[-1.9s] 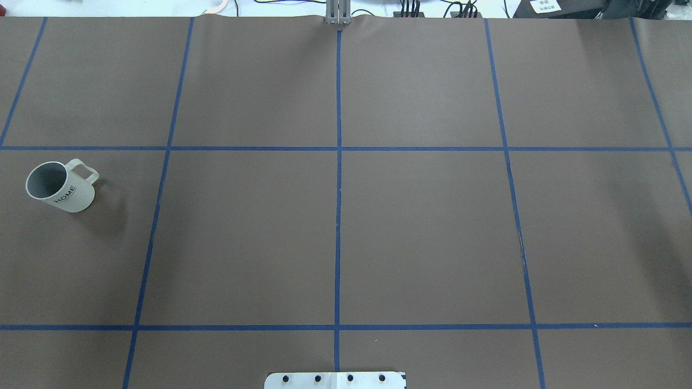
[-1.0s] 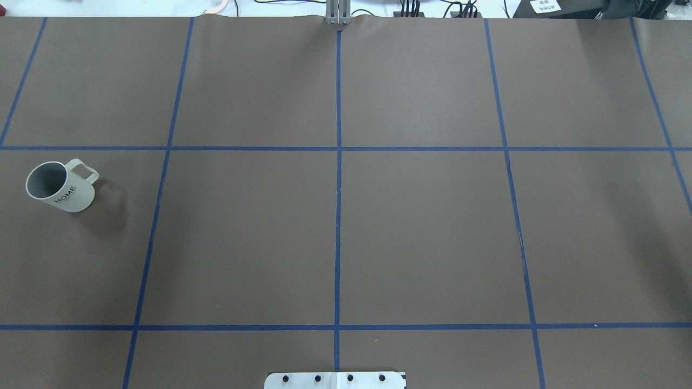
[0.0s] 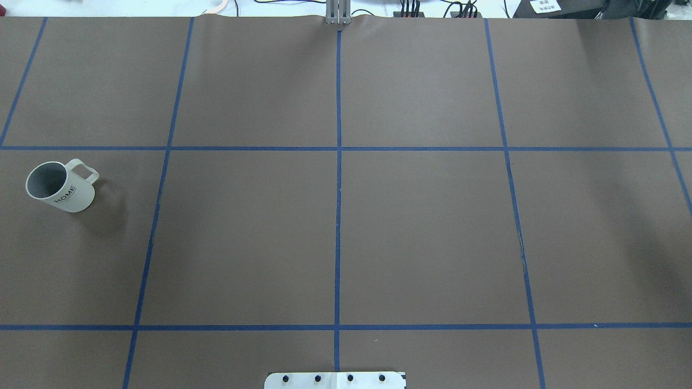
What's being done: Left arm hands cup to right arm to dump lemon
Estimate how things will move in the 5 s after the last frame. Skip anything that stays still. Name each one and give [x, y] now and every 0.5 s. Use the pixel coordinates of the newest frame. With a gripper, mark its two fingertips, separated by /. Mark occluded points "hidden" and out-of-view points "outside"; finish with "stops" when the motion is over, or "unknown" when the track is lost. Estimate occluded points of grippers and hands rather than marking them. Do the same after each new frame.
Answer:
white HOME mug: [63, 186] [63, 186] [63, 186] [63, 186] [63, 186] [63, 186] [63, 186] [67, 177] [73, 163] [90, 135] [127, 87]
robot's left gripper: outside outside outside/[16, 140] [11, 159]/[52, 161] [3, 169]/[44, 172] [10, 177]/[50, 181] [22, 179]/[50, 183] [40, 180]/[41, 180] [44, 174]/[46, 174] [61, 133]/[63, 133] [101, 88]/[102, 88]
robot's right gripper: outside [675, 97]/outside [590, 106]/[629, 91] [575, 107]/[614, 92] [574, 107]/[613, 92] [574, 106]/[612, 91] [574, 107]/[613, 92] [574, 107]/[613, 92] [564, 98]/[600, 79] [522, 79]/[553, 55] [456, 75]/[489, 46]

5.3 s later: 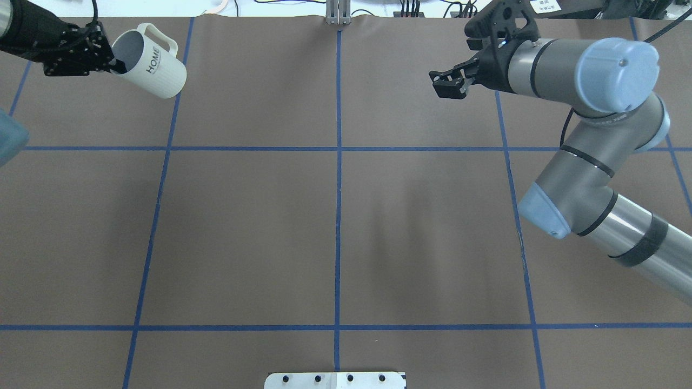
white HOME mug: [150, 62] [220, 48] [271, 53] [286, 60] [301, 67] [312, 72] [317, 74] [320, 76] [322, 77] [323, 81] [330, 84]
robot's left gripper: [143, 62]/[144, 61] [197, 58]/[199, 56] [248, 70]/[250, 68] [269, 77]/[271, 75] [278, 84]/[279, 82] [286, 88]/[287, 87] [290, 91]/[291, 90] [292, 93]/[294, 92] [297, 96]/[298, 95] [299, 98]/[300, 97] [295, 103]/[305, 93]
robot's right gripper: [410, 76]/[446, 45] [356, 88]/[392, 58] [324, 99]/[357, 65] [307, 105]/[339, 69] [306, 106]/[338, 70] [306, 107]/[338, 72] [306, 107]/[339, 71] [309, 106]/[342, 70] [311, 104]/[344, 69] [311, 104]/[342, 71] [309, 108]/[339, 77]

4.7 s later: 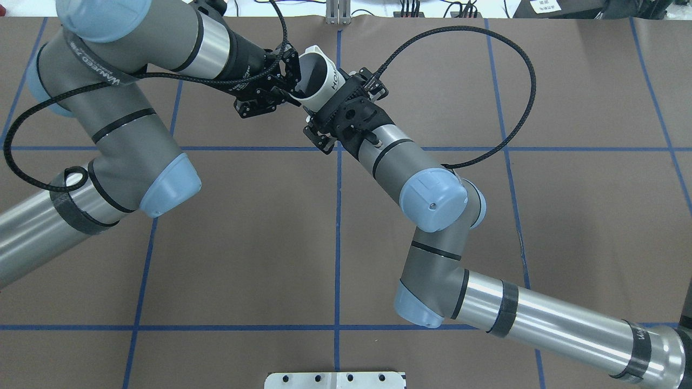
white HOME mug: [324, 82] [335, 85] [346, 89] [377, 72] [434, 50] [520, 79] [617, 122] hidden hidden hidden hidden
robot's left gripper: [300, 99]/[301, 97] [282, 108]/[304, 86] [204, 89]/[241, 61] [118, 91]/[155, 83] [19, 71]/[59, 81] outside outside outside outside stops
robot's right gripper: [308, 106]/[339, 74] [313, 110]/[344, 80] [327, 111]/[362, 89] [356, 88]/[394, 73] [408, 73]/[449, 56] [488, 97]/[529, 84] [583, 139]/[621, 127] [671, 170]/outside outside outside outside

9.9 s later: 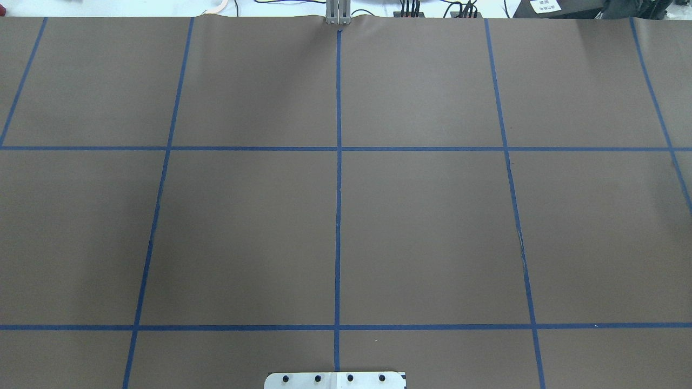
white HOME mug: hidden hidden [691, 65] [610, 42] [471, 49] [392, 52] [359, 57] [354, 62] [349, 68] stops
robot's left gripper: outside outside outside outside/[33, 70] [80, 69]/[120, 57] [148, 63]/[188, 46] [220, 71]/[263, 51] [289, 86]/[329, 60] [301, 85]/[334, 62] [312, 80]/[328, 70] [314, 80]/[327, 71]
robot's right gripper: outside outside [671, 63]/outside [557, 58]/[588, 45] [443, 71]/[477, 53] [374, 72]/[408, 48] [341, 76]/[375, 53] [332, 83]/[367, 62] [330, 87]/[366, 67] stops

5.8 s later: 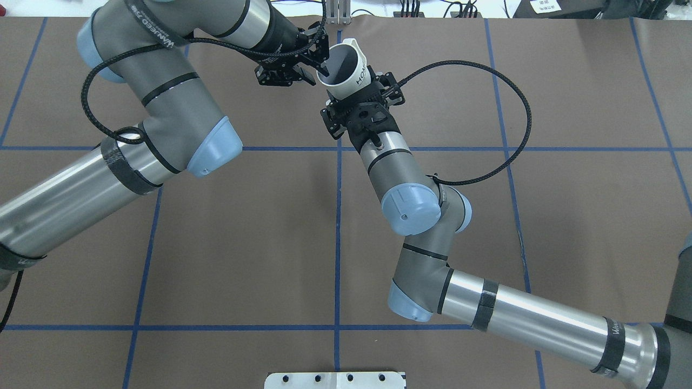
white HOME mug: [347, 73] [347, 75] [348, 75] [349, 76] [349, 76] [349, 77] [348, 78] [345, 78] [331, 78] [311, 77] [295, 77]
robot's left gripper: [313, 80]/[325, 72] [314, 80]/[325, 73] [316, 79]/[324, 74] [318, 80]/[320, 78] [318, 81]/[319, 80] [319, 80]/[320, 79] [318, 80]/[320, 79] [314, 80]/[316, 79] [308, 80]/[310, 79] [289, 76]/[290, 75] [261, 77]/[263, 76]
robot's right gripper: [332, 90]/[367, 70] [332, 91]/[367, 70] [332, 92]/[367, 70] [333, 92]/[367, 70] [336, 94]/[374, 69] [342, 110]/[380, 86] [336, 134]/[377, 110] [343, 115]/[386, 89] [362, 77]/[404, 54] [378, 61]/[421, 40] [403, 54]/[447, 37]

